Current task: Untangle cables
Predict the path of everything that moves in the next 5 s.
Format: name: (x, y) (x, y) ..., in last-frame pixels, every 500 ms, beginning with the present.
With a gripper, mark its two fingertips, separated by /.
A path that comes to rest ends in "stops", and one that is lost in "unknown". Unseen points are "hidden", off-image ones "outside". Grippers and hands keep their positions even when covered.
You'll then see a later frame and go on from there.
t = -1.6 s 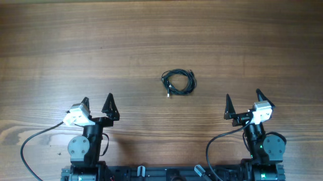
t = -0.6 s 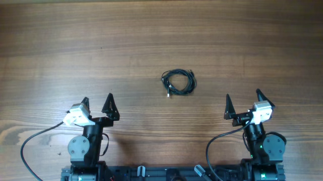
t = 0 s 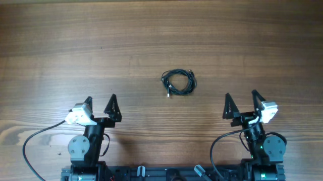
tangled black cables: (179, 82) (179, 82) (179, 82) (179, 82) (179, 82) (179, 82) (179, 82) (178, 82) (173, 79) (165, 67) (158, 64)
robot's left gripper: (91, 97)/(114, 95) (106, 87)/(128, 84) (118, 90)/(140, 87) (109, 68)/(134, 62) (82, 86)/(106, 75) (81, 89)/(106, 77) (81, 90)/(106, 78) (81, 90)/(106, 78) (81, 91)/(106, 79) (113, 90)/(121, 89) (122, 77)/(134, 77)
robot's right gripper: (228, 94)/(252, 91) (218, 86)/(237, 74) (201, 81)/(217, 82) (176, 85)/(197, 72) (163, 86)/(182, 76) (177, 77)/(198, 79) (185, 83)/(199, 91) (177, 85)/(190, 93) (179, 90)/(180, 91) (174, 72)/(175, 72) (174, 54)/(175, 54)

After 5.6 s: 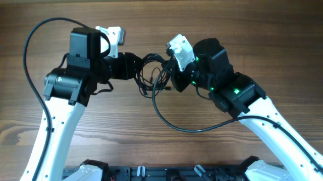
tangled black cables: (153, 76) (157, 83) (148, 83) (136, 84) (139, 92) (141, 95) (141, 95) (139, 95) (137, 95) (139, 98) (147, 99)
robot's left gripper: (129, 60)/(142, 61) (157, 73)/(158, 73) (154, 79)/(154, 80) (118, 70)/(121, 69) (125, 59)/(126, 59) (90, 73)/(101, 66) (80, 87)/(95, 78) (78, 92)/(93, 83) (72, 96)/(87, 87) (69, 102)/(86, 92) (67, 104)/(88, 91)
robot's right gripper: (164, 64)/(164, 64) (164, 66)/(165, 66) (186, 70)/(187, 70) (171, 66)/(197, 55) (153, 91)/(170, 69) (141, 100)/(158, 86) (128, 112)/(142, 96) (117, 117)/(131, 101) (113, 117)/(125, 103) (120, 112)/(120, 112) (129, 92)/(129, 91)

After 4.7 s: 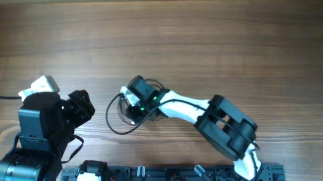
tangled black cables: (140, 101) (151, 98) (162, 95) (175, 93) (181, 103) (187, 109) (194, 108) (199, 103) (203, 111) (206, 105) (151, 78)
robot's left gripper: (69, 103)/(86, 92) (65, 105)/(90, 90) (101, 90)/(128, 86) (121, 89)/(143, 92) (142, 93)/(161, 104) (176, 92)/(186, 114) (182, 99)/(185, 103) (180, 99)/(189, 118) (191, 119)/(196, 134) (188, 112)/(188, 112) (114, 81)/(114, 81)
robot's right gripper: (128, 115)/(128, 115) (132, 72)/(132, 72) (145, 58)/(145, 57) (196, 20)/(197, 20) (239, 20)/(239, 19) (241, 36)/(242, 36) (241, 38)/(241, 37) (244, 33)/(244, 32) (248, 28)/(249, 28) (251, 25)/(252, 24) (254, 17)/(255, 16)

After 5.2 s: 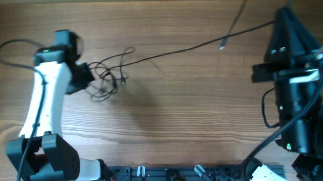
tangled black cables: (129, 68) (121, 89) (130, 94) (146, 105) (142, 104) (144, 104) (145, 104) (145, 104) (144, 104) (157, 84) (174, 73)
robot's left gripper: (84, 87)/(84, 87) (58, 94)/(58, 94) (106, 81)/(106, 81) (111, 67)/(111, 67) (105, 68)/(105, 68) (105, 69)/(105, 69) (105, 69)/(105, 69) (104, 70)/(104, 70) (104, 70)/(104, 70) (97, 80)/(97, 80) (95, 80)/(95, 80)
robot's right gripper: (288, 9)/(289, 8) outside outside (173, 61)/(198, 40) (144, 109)/(151, 84) (136, 107)/(141, 89) (129, 100)/(133, 87) (129, 98)/(132, 90) (126, 100)/(126, 100) (146, 55)/(146, 55) (255, 18)/(255, 18)

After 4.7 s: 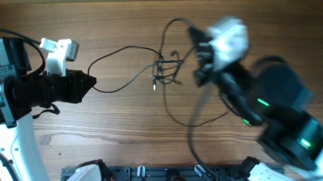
tangled black cables: (164, 74) (181, 72) (197, 70) (170, 74) (172, 82) (175, 85) (176, 87) (173, 93) (220, 68) (205, 78) (196, 86)
robot's left gripper: (95, 80)/(95, 80) (97, 80)/(99, 80) (116, 88)/(120, 88) (152, 85)/(156, 94) (163, 89)/(167, 99) (161, 65)/(168, 76) (164, 62)/(172, 73) (174, 85)/(174, 86) (159, 92)/(160, 93) (162, 81)/(171, 89) (169, 91)/(172, 94)
robot's right gripper: (194, 28)/(194, 27) (233, 17)/(233, 16) (225, 20)/(225, 20) (170, 36)/(171, 35) (177, 38)/(178, 37) (178, 47)/(178, 47) (175, 50)/(176, 49) (180, 49)/(181, 49) (270, 28)/(271, 28) (218, 33)/(218, 33) (201, 33)/(211, 30)

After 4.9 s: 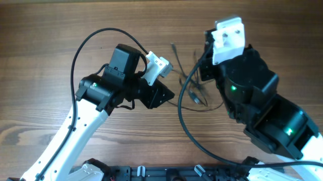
tangled black cables: (195, 85) (199, 89) (203, 92) (203, 92) (203, 74) (201, 76) (200, 98) (208, 70) (209, 85) (206, 84) (203, 84)
robot's left gripper: (167, 90)/(173, 95) (166, 87)/(172, 93) (163, 87)/(170, 92) (163, 87)/(170, 92) (162, 86)/(170, 92) (162, 86)/(171, 92) (168, 82)/(184, 97) (181, 82)/(195, 98) (191, 83)/(192, 85) (191, 78)/(197, 85) (194, 82)/(194, 82)
robot's right gripper: (206, 33)/(214, 30) (190, 62)/(223, 51) (211, 49)/(236, 54) (208, 68)/(225, 70) (206, 54)/(206, 54) outside outside (218, 5)/(218, 5) (216, 13)/(216, 12) (216, 15)/(216, 15) (215, 18)/(215, 18)

